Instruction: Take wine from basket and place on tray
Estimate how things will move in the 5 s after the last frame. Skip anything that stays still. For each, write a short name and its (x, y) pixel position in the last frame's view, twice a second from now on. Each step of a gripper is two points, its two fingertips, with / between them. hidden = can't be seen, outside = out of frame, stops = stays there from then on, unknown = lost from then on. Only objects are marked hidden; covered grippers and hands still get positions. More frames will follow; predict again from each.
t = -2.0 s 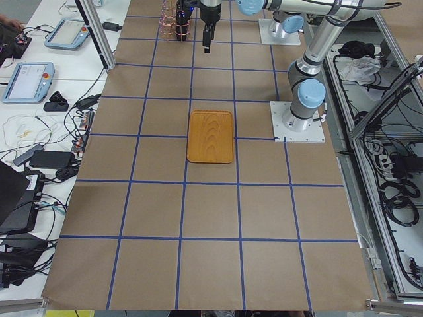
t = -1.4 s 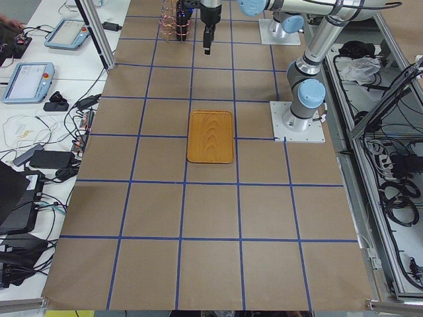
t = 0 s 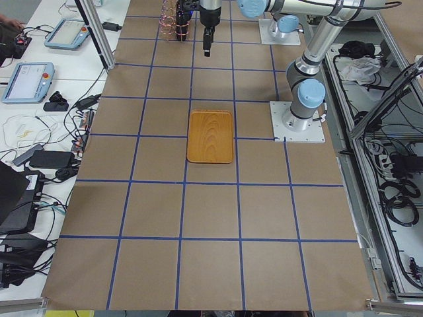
dark wine bottle: (183, 19) (183, 19) (183, 18) (183, 14) (183, 11) hidden hidden hidden (214, 26) (215, 50) (214, 63)
right gripper: outside outside outside outside outside outside outside outside outside (215, 31)/(218, 28) (215, 43)/(219, 40)

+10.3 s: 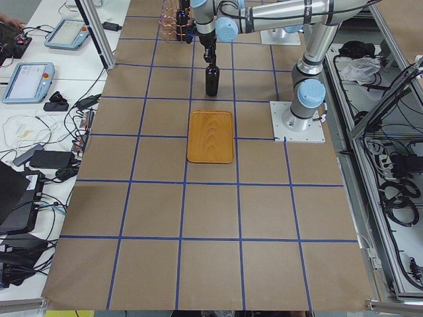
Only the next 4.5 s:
dark wine bottle: (212, 78) (211, 91) (210, 105) (210, 116) (210, 119) stops
left gripper: (209, 62)/(211, 59) (207, 76)/(211, 73) (206, 89)/(210, 86) (204, 99)/(209, 96) (205, 98)/(209, 93) (206, 96)/(209, 89) (209, 71)/(210, 66) (211, 53)/(211, 49) (212, 50)/(212, 47) (212, 48)/(212, 45)

